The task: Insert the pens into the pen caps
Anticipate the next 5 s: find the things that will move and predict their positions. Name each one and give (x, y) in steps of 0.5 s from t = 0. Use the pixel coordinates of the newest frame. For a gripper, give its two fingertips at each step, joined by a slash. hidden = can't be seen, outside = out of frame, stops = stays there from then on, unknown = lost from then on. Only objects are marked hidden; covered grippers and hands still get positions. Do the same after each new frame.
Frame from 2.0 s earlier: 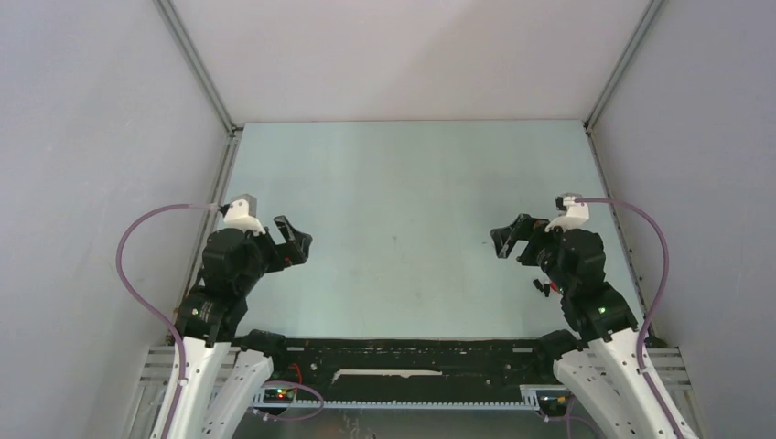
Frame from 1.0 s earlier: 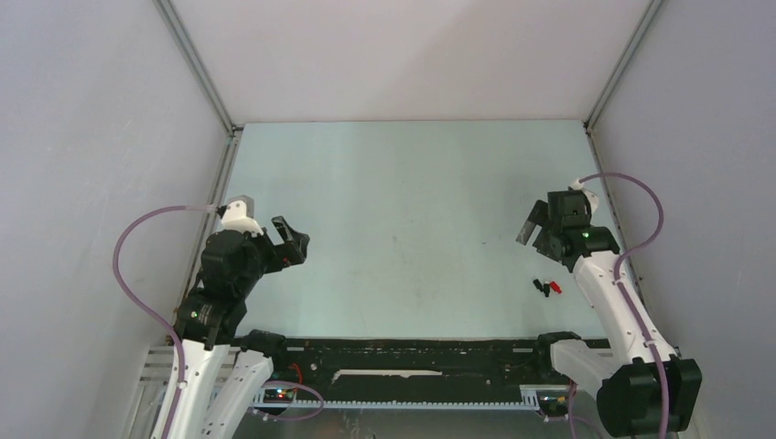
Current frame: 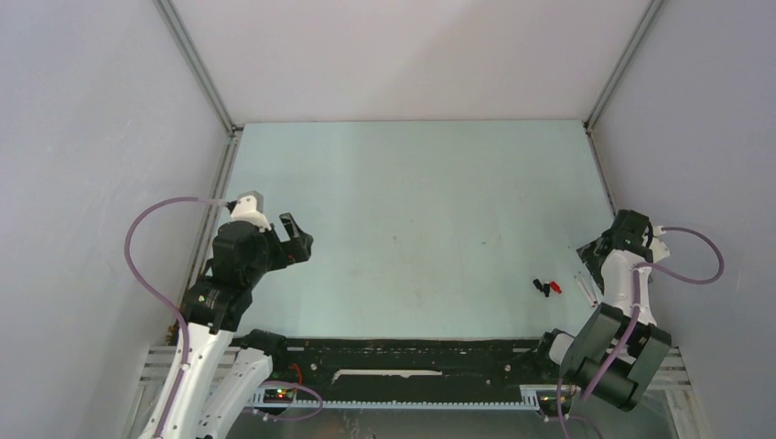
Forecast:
white pen with dark tip: (589, 289) (589, 289) (589, 289) (589, 289) (585, 289) (573, 288) (559, 288) (547, 292) stops
white pen with dark tip: (594, 286) (594, 286) (594, 286) (593, 286) (588, 287) (576, 285) (560, 284) (543, 286) (544, 287) (544, 288) (539, 280)
white pen with red tip: (584, 291) (584, 291) (584, 291) (584, 291) (579, 292) (568, 296) (559, 300) (553, 306) stops
black pen cap: (547, 290) (547, 290) (547, 290) (547, 290) (547, 290) (547, 290) (543, 292) (534, 299) stops
red pen cap: (555, 286) (555, 286) (555, 286) (555, 286) (555, 286) (555, 287) (550, 290) (539, 296) stops
robot's right gripper: (587, 262)/(605, 291) (592, 268)/(606, 295) (591, 275)/(604, 302) (592, 274)/(604, 299) (581, 267)/(595, 292) (565, 262)/(580, 286) (543, 259)/(561, 282) (524, 260)/(543, 281) (511, 259)/(535, 280) (541, 266)/(559, 293) (538, 273)/(552, 296)

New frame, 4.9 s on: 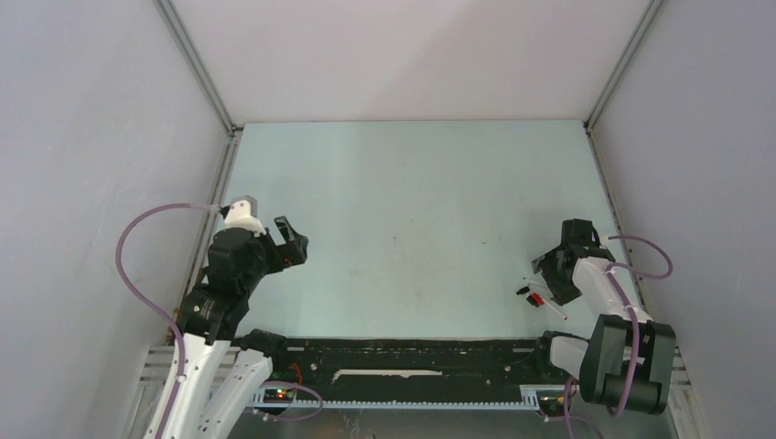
white pen with dark tip: (546, 290) (547, 280) (546, 271) (546, 267) (541, 264) (517, 262) (478, 258) (450, 252) (429, 256) (418, 261) (415, 263)
white pen with dark tip: (538, 283) (541, 263) (542, 244) (543, 230) (542, 219) hidden (540, 198) (538, 193) (535, 187) (534, 182) (532, 178)
robot's left gripper: (270, 247)/(305, 238) (270, 247)/(305, 238) (270, 247)/(305, 238) (269, 246)/(304, 238) (268, 246)/(303, 238) (268, 246)/(303, 238) (273, 244)/(307, 238) (306, 235)/(331, 231) (373, 241)/(391, 240) (396, 237)/(407, 237) (403, 242)/(411, 242)
robot's right gripper: (538, 273)/(553, 296) (544, 276)/(549, 285) (545, 268)/(550, 277) (545, 263)/(551, 270) (549, 268)/(549, 268) (526, 264)/(526, 264) (479, 254)/(479, 254) (451, 248)/(451, 248) (425, 256)/(425, 256) (415, 261)/(415, 261) (412, 262)/(412, 262)

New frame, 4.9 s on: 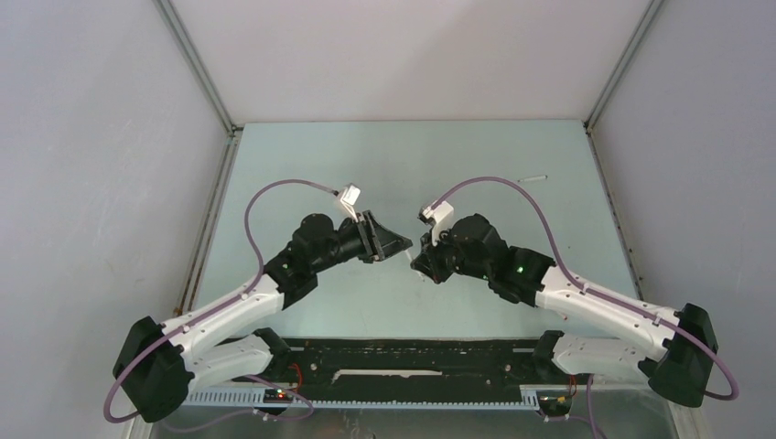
white pen with dark tip: (415, 263) (414, 261) (412, 261) (405, 254) (397, 246) (378, 236) (355, 233) (335, 236) (328, 240) (327, 243) (322, 240)
white pen with dark tip: (532, 178) (530, 174) (529, 171) (527, 167) stops
robot's left gripper: (403, 242)/(411, 241) (404, 250)/(409, 249) (403, 251)/(409, 250) (405, 249)/(405, 249) (393, 231)/(393, 231) (363, 219)/(363, 219) (345, 219)/(345, 219) (324, 221)/(324, 221) (317, 224)/(317, 224) (314, 227)/(314, 227) (325, 232)/(300, 234)
robot's right gripper: (413, 263)/(413, 263) (410, 260)/(410, 260) (406, 261)/(406, 261) (402, 262)/(407, 258) (401, 251)/(423, 231) (390, 265)/(403, 239) (364, 260)/(375, 235) (345, 241)/(354, 221) (325, 251)/(332, 232) (316, 245)/(320, 234) (315, 236)/(315, 236)

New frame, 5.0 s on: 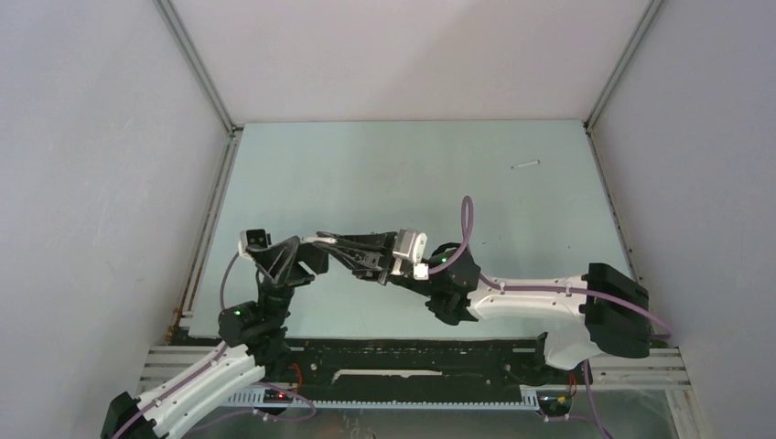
white pen with dark tip: (321, 240) (399, 228) (443, 232) (439, 245) (425, 261) (415, 263) (405, 264) (398, 264) (390, 255) (379, 256) (374, 261)
robot's left gripper: (327, 233)/(299, 235) (331, 237)/(313, 240) (338, 236)/(350, 238) (371, 243)/(388, 257) (386, 254)/(396, 275) (391, 265)/(397, 283) (402, 279)/(404, 287) (403, 283)/(403, 283) (399, 273)/(399, 273) (393, 273)/(393, 273) (390, 282)/(390, 282)
robot's right gripper: (315, 236)/(316, 235) (387, 206)/(388, 206) (443, 232)/(444, 232) (435, 241)/(435, 241) (418, 261)/(419, 260) (399, 263)/(400, 262) (396, 262)/(397, 262) (394, 265)/(394, 264) (383, 266)/(400, 251) (397, 266)/(402, 251) (377, 274)/(379, 263)

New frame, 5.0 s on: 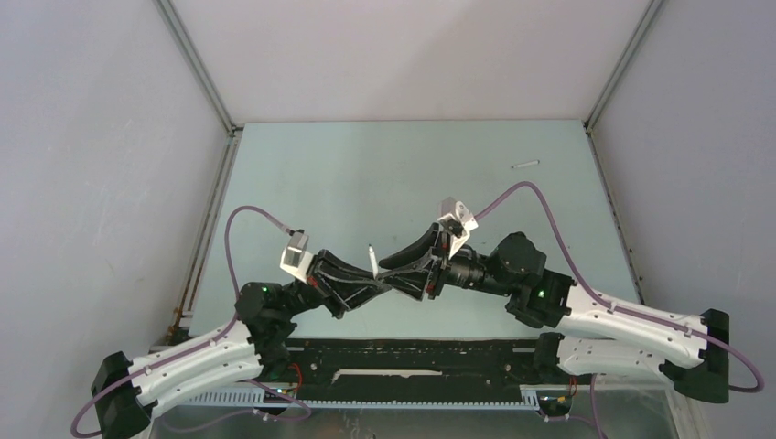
white pen with dark tip: (373, 262) (375, 263) (373, 263) (376, 262) (401, 258) (393, 275) (390, 283) (390, 284) (385, 282) (383, 280) (393, 271)
robot's left gripper: (390, 282)/(390, 282) (391, 284)/(391, 284) (391, 283)/(391, 283) (394, 269)/(389, 297) (377, 262)/(377, 290) (392, 265)/(395, 284) (388, 266)/(389, 280) (391, 274)/(391, 274) (382, 270)/(382, 270) (383, 269)/(383, 269) (383, 258)/(382, 275)
robot's right gripper: (376, 275)/(378, 264) (369, 278)/(371, 269) (368, 273)/(369, 271) (370, 270)/(371, 268) (400, 271)/(401, 269) (394, 291)/(395, 289) (393, 296)/(394, 294) (390, 301)/(396, 284) (387, 295)/(392, 276) (382, 290)/(384, 282) (383, 285)/(383, 284)

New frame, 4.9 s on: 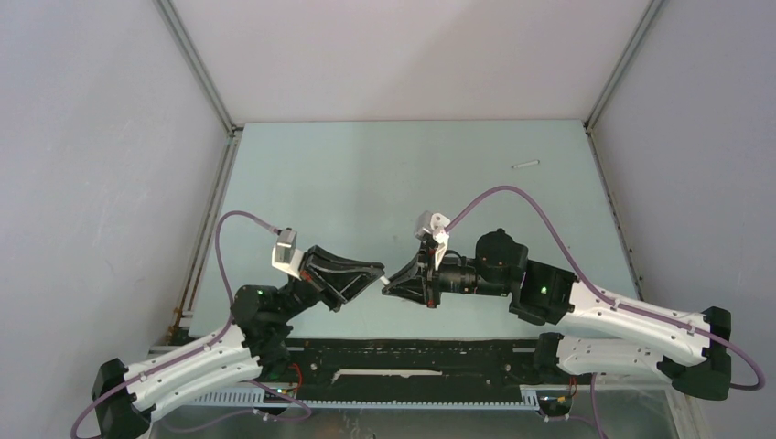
white pen with dark tip: (383, 279) (435, 238) (486, 224) (556, 214) (589, 217) (588, 229) hidden hidden hidden hidden hidden
white pen with red tip: hidden hidden (553, 308) (553, 308) (553, 308) (553, 308) (553, 308) (548, 310) (486, 335) (463, 344) (462, 344)
black pen cap: hidden (523, 290) (523, 290) (523, 290) (523, 290) hidden (523, 290) (522, 290) (516, 291) (512, 293) (488, 290)
black pen cap: hidden (532, 301) (532, 301) (532, 301) (532, 301) (532, 301) (532, 301) (530, 301) (502, 309) (492, 312) (492, 312)
red pen cap: hidden hidden (537, 298) (537, 298) (537, 298) (537, 298) (537, 298) (535, 301) (507, 333) (498, 344) (498, 344)
robot's left gripper: (383, 267)/(382, 268) (386, 252)/(394, 275) (428, 244)/(448, 263) (479, 258)/(500, 280) (510, 254)/(529, 271) (519, 270)/(533, 285) (472, 273)/(490, 293) (441, 272)/(461, 290) (432, 263)/(452, 279) (424, 266)/(444, 282) (423, 274)/(443, 290)
robot's right gripper: (383, 286)/(383, 286) (421, 253)/(421, 252) (487, 231)/(488, 231) (541, 220)/(541, 220) (588, 224)/(589, 224) (579, 236)/(579, 236) (554, 260)/(555, 260) (554, 291)/(554, 291) (539, 293)/(539, 293) (516, 286)/(516, 287) (491, 289)/(491, 290)

